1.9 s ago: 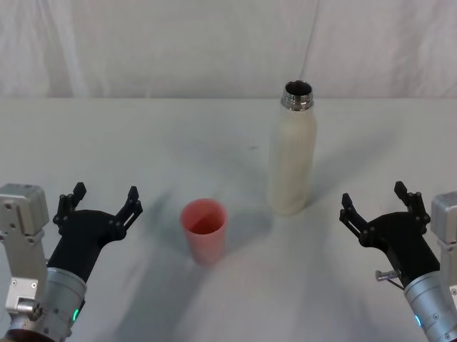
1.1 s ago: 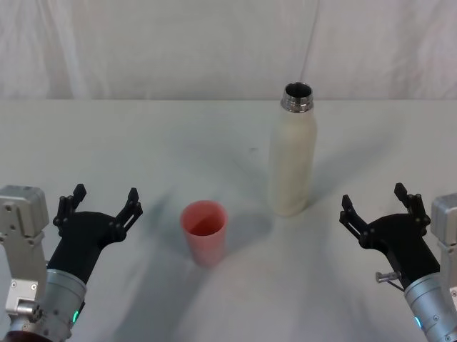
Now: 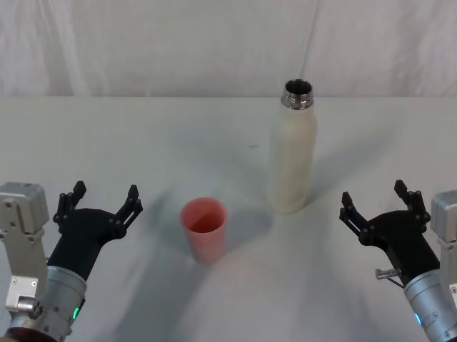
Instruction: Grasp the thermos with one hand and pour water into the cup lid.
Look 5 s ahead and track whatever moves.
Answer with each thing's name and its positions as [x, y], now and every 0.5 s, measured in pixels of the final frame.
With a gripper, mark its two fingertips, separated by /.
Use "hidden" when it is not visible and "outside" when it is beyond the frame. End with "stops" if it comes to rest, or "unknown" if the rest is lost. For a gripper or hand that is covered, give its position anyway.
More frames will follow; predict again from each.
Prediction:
cream thermos bottle: [293, 151] [293, 151] [293, 151] [293, 151] [293, 151] [291, 150] [289, 148] [288, 147] [286, 146] [285, 145] [292, 136]
robot's right gripper: [344, 192]/[395, 182] [344, 191]/[395, 181] [314, 184]/[363, 172] [291, 176]/[338, 164] [280, 163]/[325, 151] [271, 157]/[315, 145] [265, 152]/[309, 140] [261, 149]/[304, 138] [257, 147]/[300, 137] [256, 145]/[297, 135] [263, 132]/[305, 121]

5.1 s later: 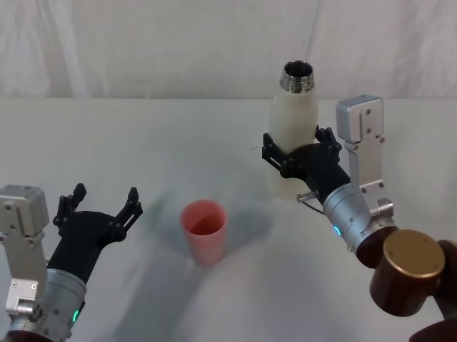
cream thermos bottle: [293, 133] [297, 129] [300, 127] [303, 126] [307, 125] [314, 126] [315, 129] [306, 134] [295, 142] [290, 147] [289, 150]
robot's right gripper: [265, 130]/[307, 119] [268, 128]/[311, 116] [267, 129]/[310, 116] [268, 128]/[311, 115] [283, 132]/[327, 118] [286, 134]/[332, 115] [283, 140]/[328, 115] [277, 146]/[318, 115] [267, 159]/[302, 123] [266, 163]/[297, 126] [265, 167]/[292, 129]

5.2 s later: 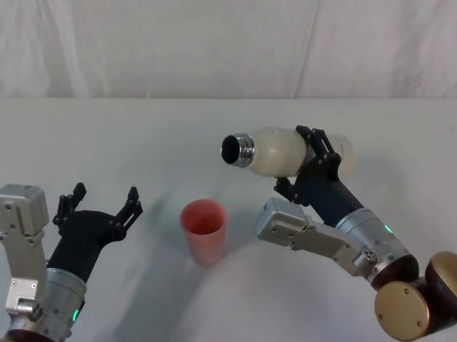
cream thermos bottle: [288, 152] [287, 157] [285, 159] [284, 161] [283, 163] [283, 166] [282, 167] [282, 165] [281, 161] stops
robot's right gripper: [265, 168]/[290, 130] [266, 175]/[286, 137] [265, 178]/[282, 140] [264, 178]/[278, 139] [264, 180]/[275, 142] [264, 181]/[273, 144] [265, 184]/[273, 147] [265, 183]/[272, 147] [264, 180]/[271, 144] stops

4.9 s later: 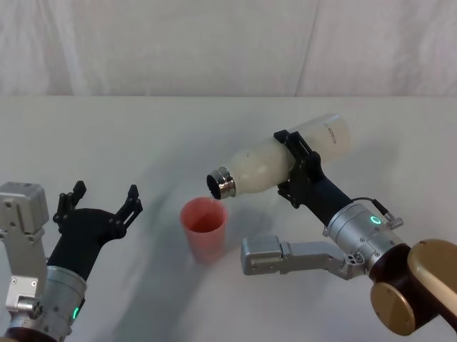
cream thermos bottle: [280, 158] [279, 160] [277, 163] [276, 162] [276, 161] [276, 160] [276, 159] [278, 158] [279, 157] [287, 150] [298, 148]
robot's right gripper: [263, 178]/[269, 141] [263, 178]/[268, 141] [262, 180]/[265, 144] [262, 180]/[265, 143] [259, 178]/[264, 141] [257, 179]/[264, 142] [259, 177]/[268, 140] [260, 172]/[276, 134] [258, 171]/[284, 134] [262, 163]/[297, 131] [268, 157]/[307, 131]

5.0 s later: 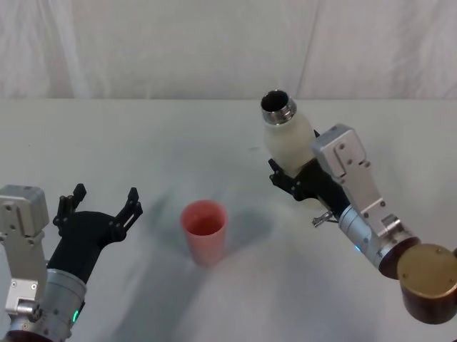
cream thermos bottle: [298, 148] [303, 144] [306, 143] [304, 144] [300, 145] [296, 145] [293, 147] [291, 147] [295, 146] [300, 145] [303, 145]
robot's right gripper: [268, 157]/[307, 131] [276, 146]/[317, 129] [277, 146]/[317, 134] [276, 145]/[317, 132] [270, 142]/[310, 128] [268, 145]/[308, 132] [266, 144]/[305, 133] [264, 145]/[304, 134] [264, 146]/[306, 134] [273, 151]/[314, 140] [282, 155]/[324, 144]

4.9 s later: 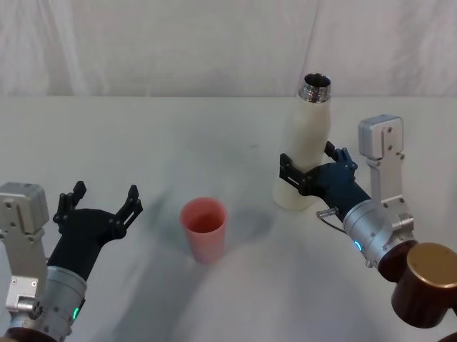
robot's right gripper: [281, 154]/[323, 143] [286, 158]/[330, 146] [301, 162]/[347, 151] [324, 169]/[373, 159] [333, 181]/[382, 171] [332, 193]/[380, 183] stops

